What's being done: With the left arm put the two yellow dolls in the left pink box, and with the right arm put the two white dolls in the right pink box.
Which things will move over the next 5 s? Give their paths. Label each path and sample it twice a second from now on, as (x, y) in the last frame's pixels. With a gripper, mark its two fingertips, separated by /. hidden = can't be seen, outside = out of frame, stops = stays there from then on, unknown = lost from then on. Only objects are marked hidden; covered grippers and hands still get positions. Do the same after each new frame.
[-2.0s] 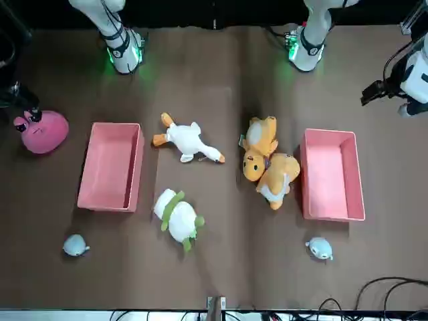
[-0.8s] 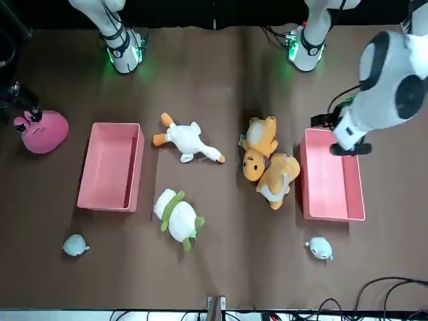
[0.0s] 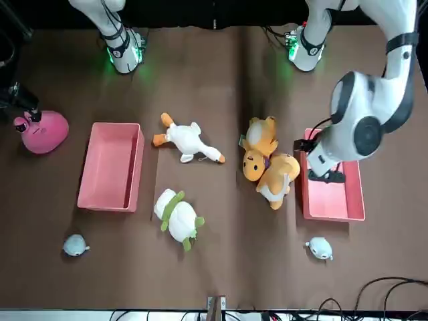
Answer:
yellow striped plush doll: (278, 179) (278, 179) (278, 178) (279, 177) (279, 175) (305, 162) (342, 146) (336, 142) (332, 145) (332, 151) (332, 156)
left gripper: (35, 116)/(39, 111) (35, 116)/(39, 111) (60, 123)/(66, 118) (98, 133)/(105, 129) (136, 143)/(145, 140) (152, 171)/(164, 164) (161, 207)/(175, 192) (167, 211)/(179, 196) stops
right gripper: (298, 154)/(299, 142) (276, 166)/(293, 169) (269, 170)/(290, 178) (270, 169)/(289, 177) (271, 168)/(287, 176) (300, 159)/(312, 169) (339, 148)/(346, 160) (333, 148)/(343, 159) (328, 152)/(339, 162) (325, 156)/(338, 167) (323, 161)/(337, 171)

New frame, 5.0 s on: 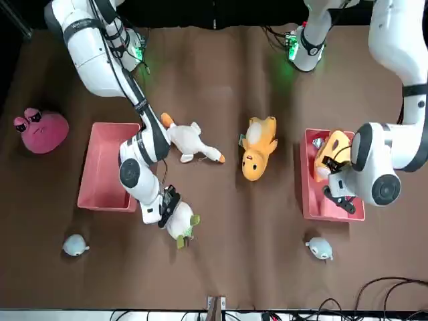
yellow striped plush doll: (332, 156) (333, 158) (333, 159) (333, 159) (333, 159) (333, 159) (333, 159) (333, 159) (333, 159) (335, 163) (337, 170)
yellow plush dinosaur: (258, 147) (258, 147) (258, 147) (258, 147) (258, 147) (259, 145) (261, 144) (270, 141) (286, 142) (315, 151) (338, 164)
white and green plush doll: (177, 217) (160, 205) (141, 189) (116, 159) (114, 152) (119, 149) stops
left gripper: (167, 210)/(177, 197) (149, 197)/(159, 183) (130, 180)/(140, 166) (103, 151)/(114, 137) (101, 147)/(110, 132) (105, 147)/(115, 129) (103, 152)/(116, 127) (108, 146)/(123, 119) (142, 135)/(158, 111) (173, 139)/(189, 119) (180, 142)/(194, 124)
right gripper: (323, 161)/(337, 171) (292, 160)/(304, 170) (264, 158)/(273, 170) (255, 156)/(265, 172) (254, 153)/(262, 169) (257, 152)/(262, 166) (260, 151)/(265, 164) (270, 148)/(275, 160) (286, 148)/(292, 161) (309, 156)/(318, 166) (323, 169)/(335, 175)

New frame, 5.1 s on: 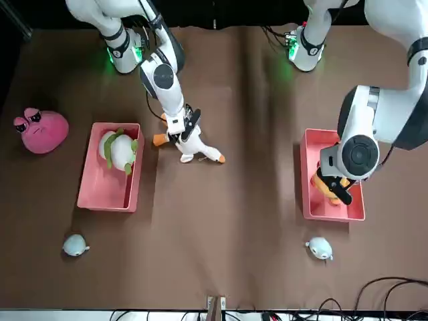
yellow plush dinosaur: (343, 167) (344, 175) (335, 167) (325, 155) (326, 155) (322, 157) stops
white plush goose: (187, 140) (188, 140) (178, 145) (162, 152) (122, 169) (109, 176) (109, 177) stops
left gripper: (181, 142)/(195, 125) (185, 141)/(192, 129) (172, 142)/(180, 131) (154, 144)/(162, 133) (112, 160)/(120, 150) (99, 169)/(107, 159) (96, 166)/(99, 153) (92, 162)/(91, 147) (86, 156)/(82, 139) (69, 134)/(66, 119) (52, 112)/(51, 98)
right gripper: (326, 173)/(339, 178) (326, 179)/(339, 184) (322, 168)/(332, 177) (318, 155)/(326, 167) (324, 158)/(329, 171) (318, 160)/(325, 174) (334, 144)/(338, 149) (349, 128)/(351, 124) (363, 114)/(362, 102) (362, 112)/(362, 99) (362, 109)/(361, 95)

